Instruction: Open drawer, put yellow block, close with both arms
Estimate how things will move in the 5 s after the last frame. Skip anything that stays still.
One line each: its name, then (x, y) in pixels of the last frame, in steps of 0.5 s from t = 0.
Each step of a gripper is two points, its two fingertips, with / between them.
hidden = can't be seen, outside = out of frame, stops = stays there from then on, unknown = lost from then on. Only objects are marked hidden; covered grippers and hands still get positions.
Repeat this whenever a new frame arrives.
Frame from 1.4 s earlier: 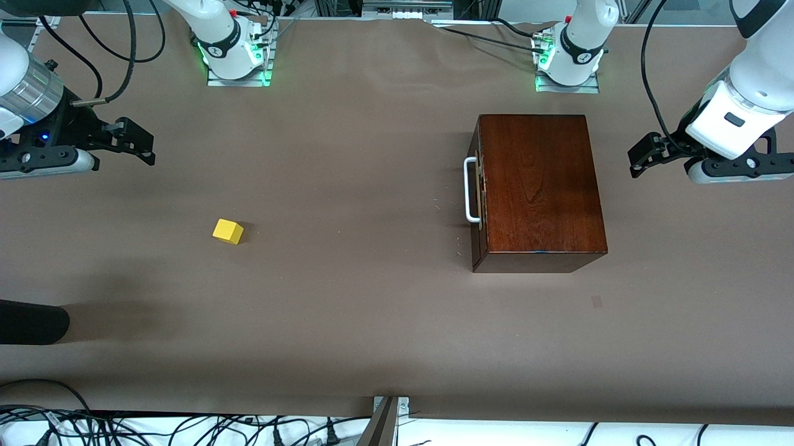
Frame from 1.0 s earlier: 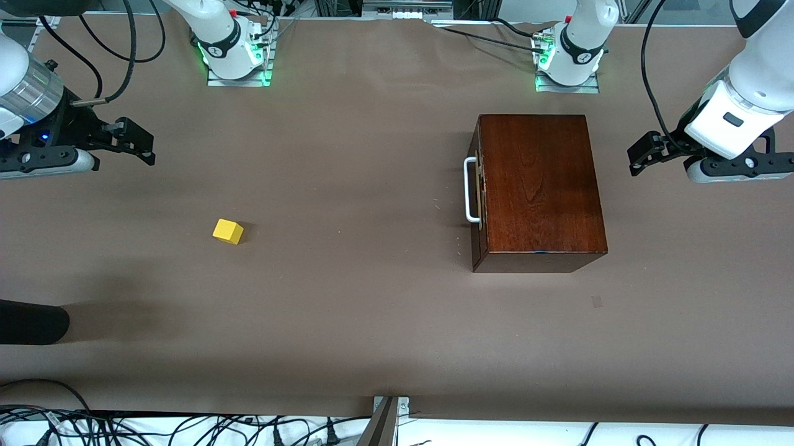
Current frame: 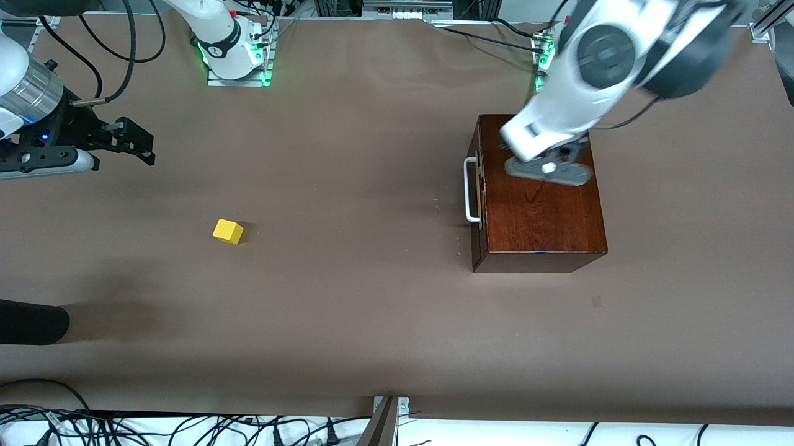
wooden drawer with white handle: (532, 190) (532, 190) (532, 190) (532, 190) (532, 190) (528, 190) (514, 190) (500, 190) stops
robot's left gripper: (508, 149)/(553, 156) (437, 166)/(476, 167) (436, 179)/(472, 177) (439, 190)/(474, 187) (441, 197)/(475, 194) (438, 199)/(471, 195) (421, 198)/(454, 195) (396, 198)/(430, 195) (394, 201)/(430, 198) (461, 188)/(505, 185) (579, 180)/(629, 184)
robot's right gripper: (100, 167)/(151, 162) (106, 172)/(156, 167) (141, 201)/(185, 197) (177, 226)/(215, 225) (196, 224)/(230, 228) (207, 224)/(239, 229) (213, 229)/(242, 233) (220, 230)/(238, 233) (217, 232)/(236, 233) (205, 227)/(225, 228) (216, 219)/(239, 216)

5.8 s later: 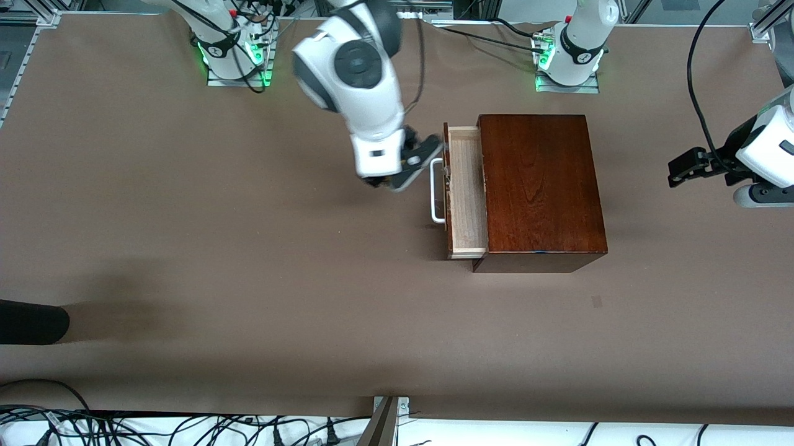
yellow block: hidden (454, 157) (465, 149) (464, 156) (463, 164) (463, 170) stops
robot's left gripper: (673, 181)/(726, 179) (669, 153)/(723, 151) (666, 153)/(719, 151) (659, 151)/(713, 151) (657, 150)/(711, 149) (657, 149)/(711, 149) (653, 149)/(707, 149) (653, 149)/(707, 149) (652, 148)/(706, 148) (595, 131)/(641, 151) (493, 146)/(505, 186)
robot's right gripper: (385, 183)/(401, 166) (443, 168)/(451, 149) (459, 159)/(463, 141) (459, 168)/(461, 151) (460, 178)/(461, 161) (461, 181)/(460, 165) (461, 183)/(460, 166) (459, 188)/(458, 159) (457, 183)/(461, 151) (344, 250)/(370, 212) (185, 265)/(230, 232)

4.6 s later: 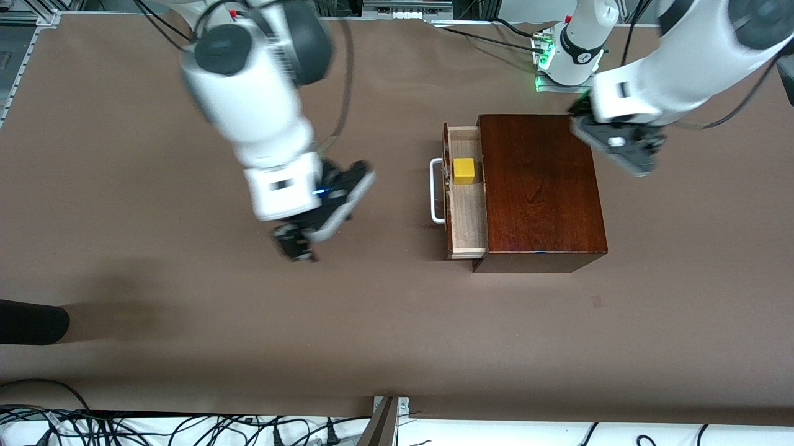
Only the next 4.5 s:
wooden drawer with white handle: (499, 190) (499, 190) (499, 190) (518, 190) (532, 190) stops
robot's left gripper: (577, 128)/(617, 156) (469, 152)/(478, 192) (403, 170)/(400, 204) (441, 173)/(437, 206) (460, 176)/(458, 210) (462, 177)/(461, 210) (447, 160)/(461, 195) (561, 163)/(606, 187) (650, 161)/(704, 163) (648, 163)/(696, 161)
robot's right gripper: (316, 258)/(347, 220) (160, 258)/(206, 228) (117, 201)/(165, 187) (121, 203)/(166, 195) (113, 202)/(160, 194) (107, 202)/(155, 194) (105, 200)/(153, 192) (108, 200)/(156, 191) stops

